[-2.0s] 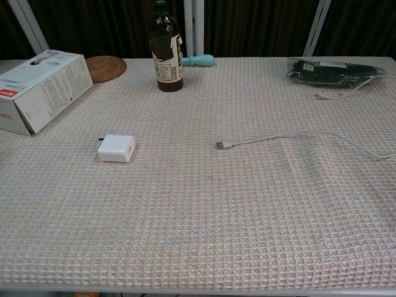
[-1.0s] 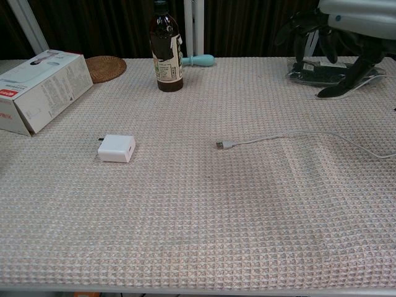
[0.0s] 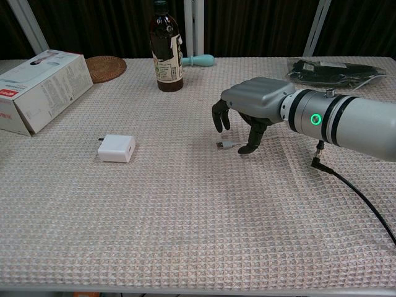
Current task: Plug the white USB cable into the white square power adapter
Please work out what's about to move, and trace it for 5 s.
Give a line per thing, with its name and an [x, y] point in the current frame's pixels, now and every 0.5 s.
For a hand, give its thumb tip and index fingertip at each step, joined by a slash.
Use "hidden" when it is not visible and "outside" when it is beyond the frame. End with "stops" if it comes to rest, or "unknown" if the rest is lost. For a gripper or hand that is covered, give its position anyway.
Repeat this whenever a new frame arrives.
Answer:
white USB cable: [321, 132] [321, 132] [321, 132] [321, 132] [321, 131] [329, 119] [348, 90] [356, 86] [355, 88] [354, 90] [350, 92]
white square power adapter: [116, 148] [116, 148] [116, 148] [116, 148] [116, 148] [116, 148] [116, 148] [116, 148] [116, 148] [116, 144] [114, 134]
left robot hand: outside outside outside outside outside outside [63, 139]/[92, 97] [99, 158]/[119, 128] [108, 160]/[122, 135] [111, 156]/[122, 133] [110, 146]/[120, 123]
right robot hand: [239, 152]/[220, 131] [229, 150]/[220, 135] [228, 149]/[222, 140] [229, 150]/[223, 143] [229, 149]/[223, 143] [239, 122]/[232, 116] [266, 74]/[259, 66] [284, 72]/[276, 64] [282, 77]/[275, 69] [280, 80]/[273, 73] [272, 80]/[265, 73]

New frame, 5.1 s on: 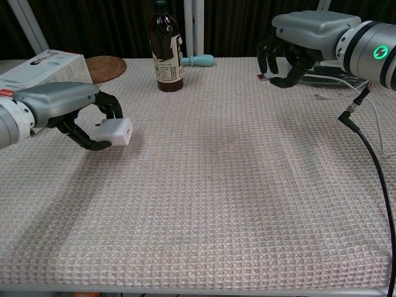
white USB cable: [350, 93] [317, 108] [296, 114] [292, 114] [290, 116] [288, 117] [288, 117] [288, 118] [288, 118] [286, 119] [281, 120]
white square power adapter: [114, 132] [116, 94] [131, 79] [137, 76] [142, 75] [145, 77] [147, 79] [149, 80] [150, 81] [147, 83] [139, 85]
left robot hand: [110, 144]/[120, 121] [116, 106]/[119, 82] [131, 92]/[132, 67] [138, 89]/[139, 63] [142, 88]/[143, 62] [145, 90]/[146, 64] [147, 92]/[148, 66] [149, 93]/[150, 68] [150, 93]/[152, 69] [147, 95]/[150, 70] [138, 98]/[142, 73]
right robot hand: [271, 80]/[264, 73] [213, 85]/[206, 77] [185, 80]/[179, 73] [180, 79]/[175, 71] [175, 79]/[171, 71] [172, 80]/[168, 72] [171, 82]/[167, 74] [170, 84]/[167, 76] [171, 85]/[168, 77] [180, 88]/[179, 75] [201, 93]/[203, 69]

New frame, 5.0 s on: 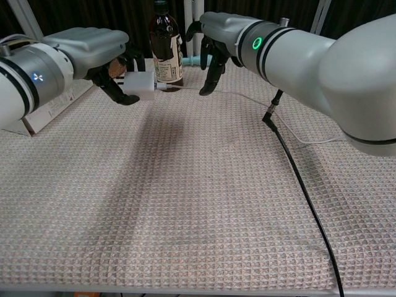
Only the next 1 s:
white USB cable: [281, 120] [273, 134] [271, 137]
white square power adapter: [139, 85] [116, 126] [111, 134]
left robot hand: [138, 98]/[142, 73] [105, 128]/[117, 96] outside
right robot hand: [201, 93]/[203, 69] [286, 78]/[276, 38] outside

